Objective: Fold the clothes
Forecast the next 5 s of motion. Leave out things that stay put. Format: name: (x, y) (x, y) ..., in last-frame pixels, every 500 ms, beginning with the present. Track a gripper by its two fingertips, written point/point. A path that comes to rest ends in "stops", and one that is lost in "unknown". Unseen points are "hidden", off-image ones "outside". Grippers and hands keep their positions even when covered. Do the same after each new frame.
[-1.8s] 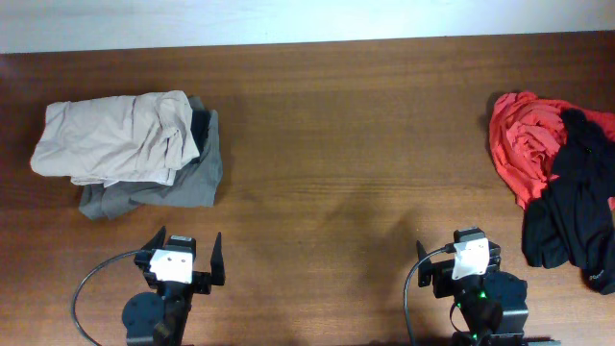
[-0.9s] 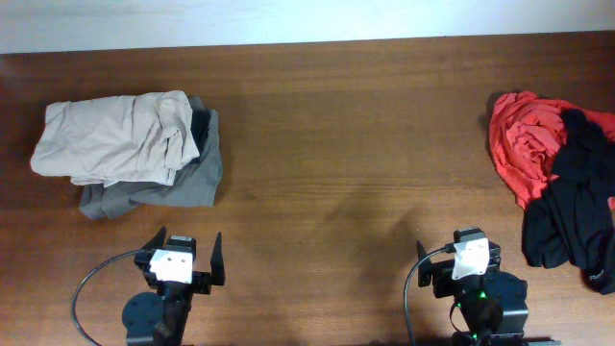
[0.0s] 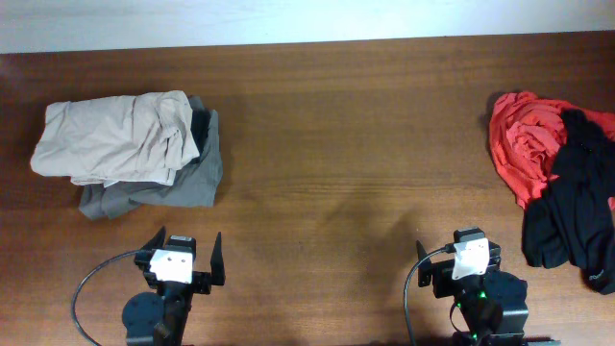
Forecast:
robot's left gripper: (166, 229)/(218, 235) (166, 229)/(218, 235) (166, 229)/(218, 235) (166, 229)/(218, 235) (166, 229)/(218, 235) (166, 229)/(218, 235) (166, 229)/(218, 235) (158, 229)/(211, 232) (171, 218)/(224, 229) (161, 206)/(218, 218) (153, 156)/(210, 165)
robot's right gripper: (419, 243)/(466, 233) (419, 243)/(466, 233) (419, 243)/(466, 233) (419, 243)/(466, 233) (419, 243)/(466, 233) (419, 243)/(466, 233) (419, 243)/(466, 233) (419, 243)/(467, 233) (398, 241)/(441, 217) (397, 237)/(438, 215) (418, 196)/(466, 185)

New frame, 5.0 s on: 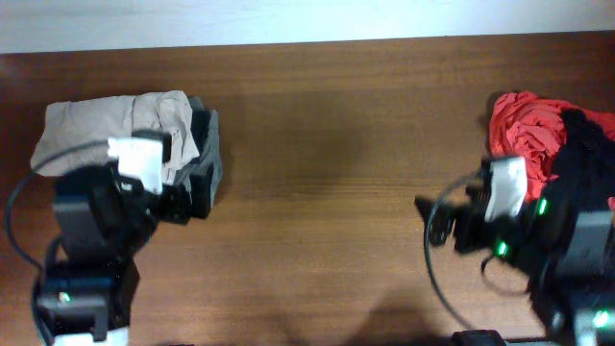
black T-shirt with white logo: (575, 202) (575, 202) (575, 202) (575, 202) (561, 186) (536, 156) (485, 167) (464, 166) stops
robot's left gripper: (153, 156)/(210, 165) (173, 158)/(224, 166) (169, 154)/(220, 160) stops
robot's right gripper: (418, 196)/(466, 185) (473, 151)/(521, 172) (582, 157)/(606, 197) (577, 175)/(593, 198) outside (521, 61)/(522, 61) (360, 114)/(361, 114) (275, 157)/(286, 152) (377, 114)/(422, 115) (389, 139)/(417, 140) (380, 156)/(381, 156)

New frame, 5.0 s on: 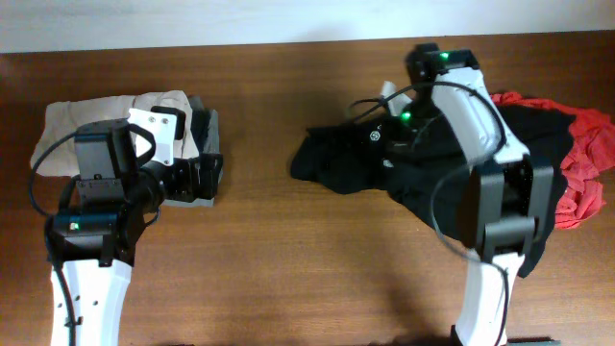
black T-shirt with white logo: (459, 168) (435, 179) (409, 196) (399, 205) (399, 205) (399, 205) (399, 205) (399, 205) (399, 205) (399, 205) (389, 198)
robot's left gripper: (169, 153)/(220, 159) (165, 151)/(217, 157) (154, 150)/(208, 154) (156, 147)/(210, 152) (208, 136)/(255, 150) (234, 149)/(277, 165) (271, 125)/(308, 144) (326, 98)/(356, 119) (353, 122)/(376, 149) (365, 126)/(371, 132) (351, 115)/(351, 115)
robot's right gripper: (380, 156)/(381, 156) (289, 216)/(290, 216) (246, 282)/(250, 277) (253, 251)/(279, 226) (369, 113)/(403, 120) (371, 106)/(392, 122) (377, 109)/(399, 120) (453, 72)/(486, 92) (482, 96)/(528, 117) stops

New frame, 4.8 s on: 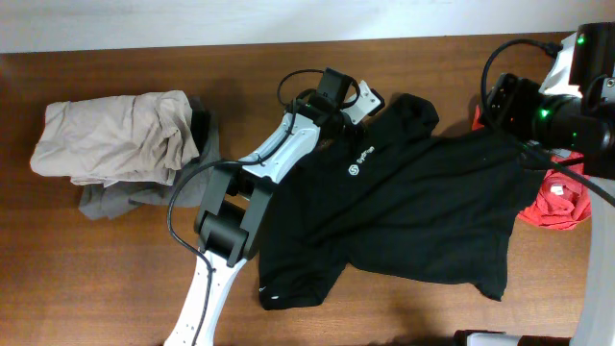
black T-shirt with white logo: (399, 205) (374, 188) (350, 172) (345, 168) (345, 168) (345, 168) (345, 168) (345, 168) (345, 168) (339, 186) (333, 197)
robot's left gripper: (366, 131)/(366, 131) (287, 78)/(287, 78) (243, 91)/(275, 95) (245, 112)/(246, 112) (184, 102)/(193, 105) (180, 110)/(195, 113) (274, 175)/(274, 175) (272, 206)/(276, 208) (272, 212)/(272, 212) (252, 267)/(252, 267) (245, 251)/(245, 251)
robot's right gripper: (481, 100)/(525, 119) (485, 101)/(531, 121) (457, 123)/(501, 139) (453, 137)/(499, 151) (465, 157)/(513, 170) (477, 116)/(504, 124) (443, 120)/(443, 120) (434, 173)/(435, 173) (418, 171)/(418, 171) (423, 160)/(423, 161) (419, 136)/(419, 136)

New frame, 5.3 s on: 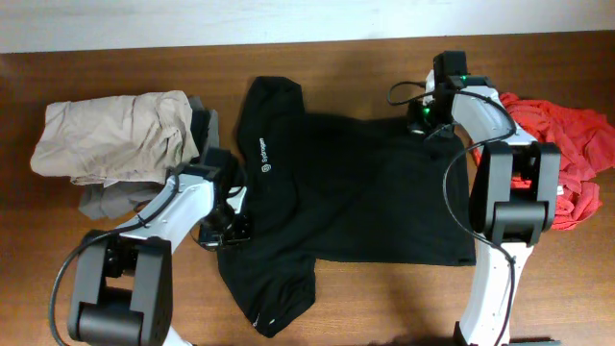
robot's left gripper: (242, 249)/(242, 249) (240, 271)/(240, 271) (243, 234)/(244, 234) (232, 139)/(237, 140) (203, 105)/(235, 112) (227, 118)/(251, 124) (244, 128)/(264, 133) (249, 143)/(265, 147) (249, 146)/(264, 150) (252, 136)/(268, 140) (289, 127)/(297, 129)
robot's right gripper: (413, 131)/(413, 131) (423, 96)/(424, 96) (446, 95)/(456, 98) (496, 82)/(511, 85) (503, 149)/(533, 157) (429, 200)/(457, 211) (437, 211)/(452, 216) (458, 241)/(458, 241) (469, 241)/(474, 243) (456, 134)/(478, 144) (430, 140)/(432, 141)

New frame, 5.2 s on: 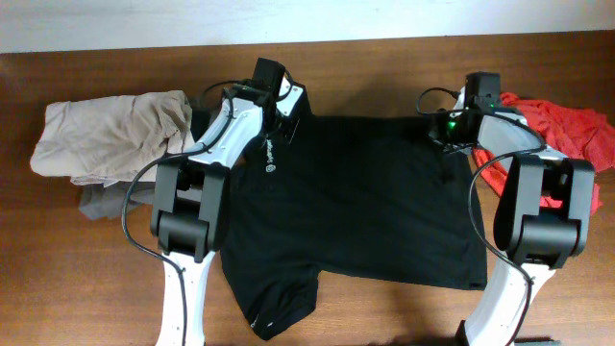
black T-shirt with white logo: (338, 204) (339, 202) (337, 199) (337, 199) (337, 195) (331, 187) (325, 179) (325, 179) (326, 179) (333, 178) (339, 178)
robot's left gripper: (288, 133)/(292, 135) (278, 131)/(282, 133) (260, 85)/(284, 91) (273, 109)/(274, 109) (278, 91)/(278, 91) (230, 81)/(240, 81) (232, 41)/(253, 43) (222, 1)/(249, 7) outside/(253, 5) outside/(252, 7) (194, 3)/(232, 16)
robot's right gripper: (435, 137)/(435, 137) (472, 136)/(472, 136) (456, 116)/(457, 117) (407, 132)/(408, 132) (410, 144)/(410, 144) (412, 142)/(412, 142) (417, 128)/(418, 129) (399, 110)/(399, 110) (415, 115)/(415, 115) (446, 119)/(448, 120) (453, 83)/(465, 86)

